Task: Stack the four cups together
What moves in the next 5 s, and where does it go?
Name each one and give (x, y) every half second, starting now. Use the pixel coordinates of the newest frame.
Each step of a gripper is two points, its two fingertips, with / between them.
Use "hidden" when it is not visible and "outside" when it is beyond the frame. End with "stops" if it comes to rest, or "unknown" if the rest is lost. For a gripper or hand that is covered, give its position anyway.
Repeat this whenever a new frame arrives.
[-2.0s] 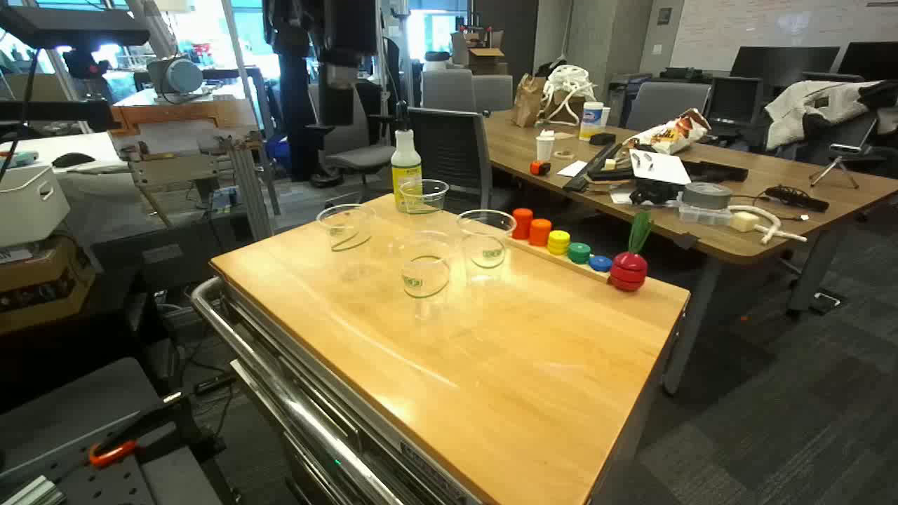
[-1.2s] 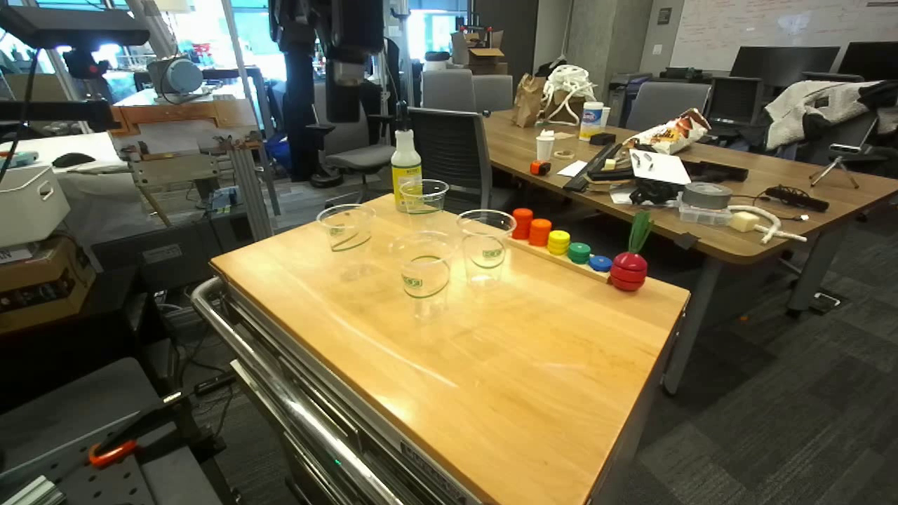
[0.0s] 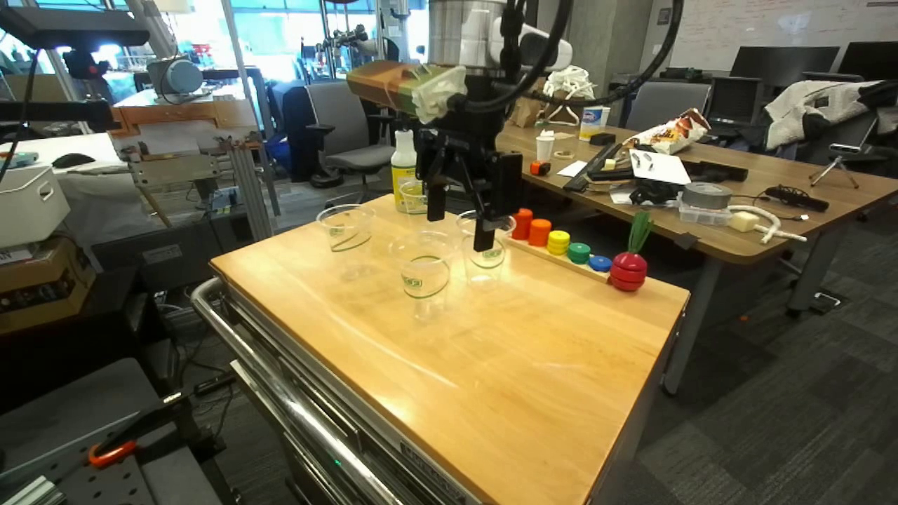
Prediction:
clear plastic cup with green logo: (424, 275) (424, 275) (424, 275) (427, 271) (430, 267) (444, 203) (458, 160) (481, 173) (495, 179) (479, 184) (468, 193)
gripper: (483, 249)/(437, 223) (474, 272)/(432, 245) (453, 297)/(423, 273) (447, 281)/(440, 275) (447, 272)/(445, 270) (459, 204)/(457, 202) (474, 145)/(472, 143) (501, 173)/(499, 172) (516, 170)/(513, 168) (496, 176)/(493, 175) (482, 184)/(480, 183)

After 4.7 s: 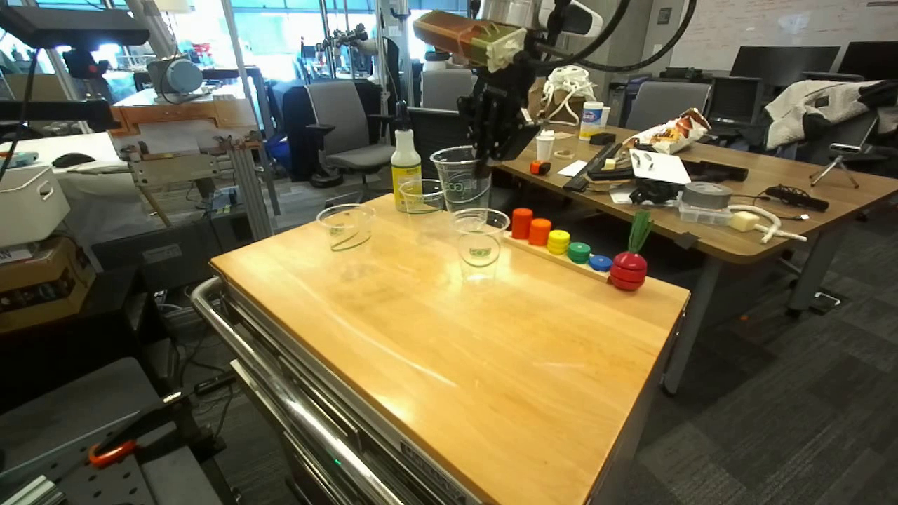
clear plastic cup with green logo: (464, 189) (470, 195) (475, 220) (478, 244) (478, 245) (477, 246) (474, 244) (469, 231) (443, 144) (376, 124) (327, 160)
clear plastic cup with green logo: (480, 247) (480, 248) (479, 249) (478, 250) (478, 250) (477, 250) (474, 248) (469, 235) (443, 150) (378, 129) (328, 166)
gripper: (483, 182)/(481, 180) (488, 186)/(486, 185) (487, 207)/(484, 205) (498, 221)/(478, 208) (510, 233)/(468, 210) (500, 255)/(467, 235) (493, 251)/(484, 245) (482, 235)/(481, 233) (458, 143)/(457, 141) (389, 127)/(387, 125) (343, 162)/(341, 160)

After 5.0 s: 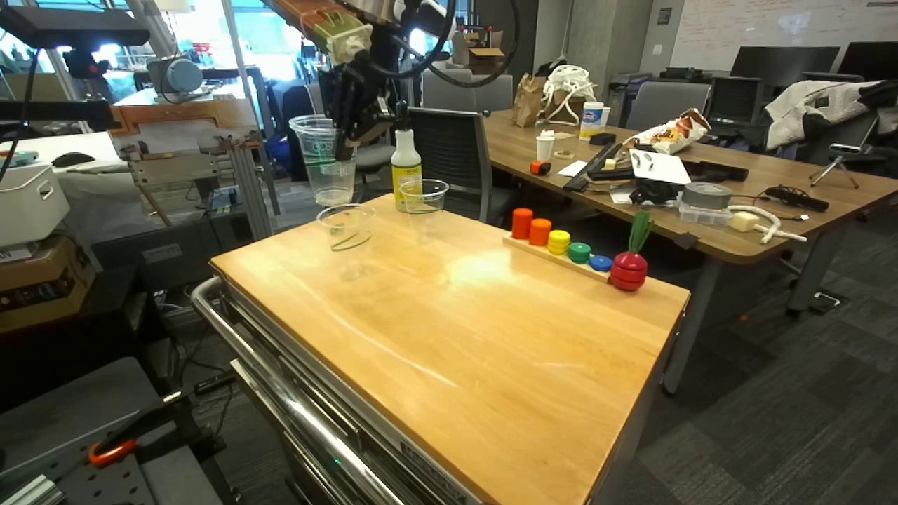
clear plastic cup with green logo: (327, 160) (330, 180) (336, 197) (342, 216) (347, 227) (349, 232) (356, 234) (365, 233) (374, 232) (377, 222) (387, 146)
clear plastic cup with green logo: (328, 166) (331, 185) (337, 203) (344, 220) (348, 231) (350, 236) (356, 238) (365, 237) (374, 236) (379, 227) (389, 150)
clear plastic cup with green logo: (348, 241) (348, 241) (348, 241) (349, 242) (350, 243) (352, 243) (357, 242) (366, 241) (375, 240) (379, 231) (389, 154)
gripper: (343, 162)/(341, 160) (344, 177)/(342, 175) (351, 196)/(349, 194) (355, 208)/(353, 206) (368, 208)/(350, 195) (382, 211)/(345, 185) (383, 235)/(345, 210) (377, 249)/(352, 233) (386, 234)/(383, 233) (399, 223)/(397, 222) (408, 146)/(406, 145)

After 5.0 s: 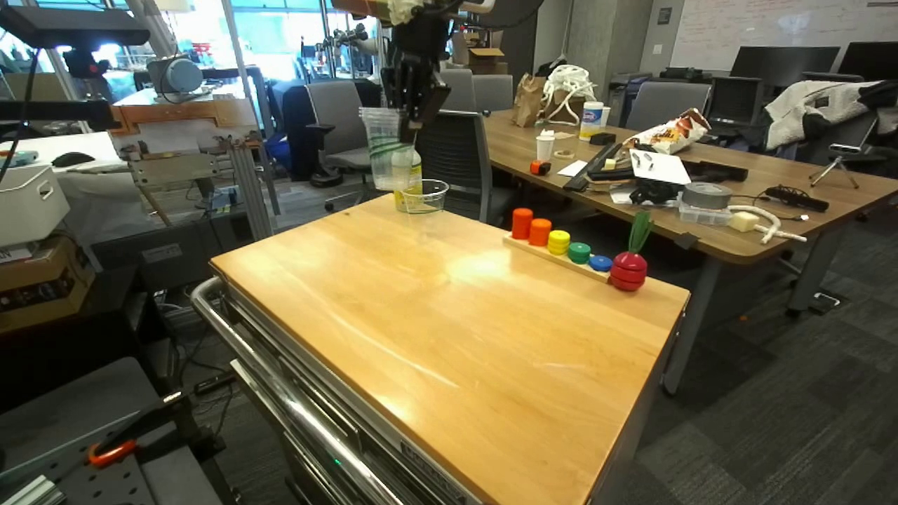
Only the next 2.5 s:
clear plastic cup with green logo: (387, 146) (403, 156) (407, 153) (412, 159) (418, 172) (424, 193)
clear plastic cup with green logo: (389, 150) (403, 161) (408, 157) (413, 163) (418, 176) (424, 197)
clear plastic cup with green logo: (389, 154) (404, 165) (408, 162) (413, 168) (419, 180) (425, 200)
gripper: (408, 146)/(406, 145) (422, 152)/(419, 151) (425, 150)/(423, 149) (431, 152)/(428, 151) (436, 168)/(434, 167) (446, 172)/(430, 165)

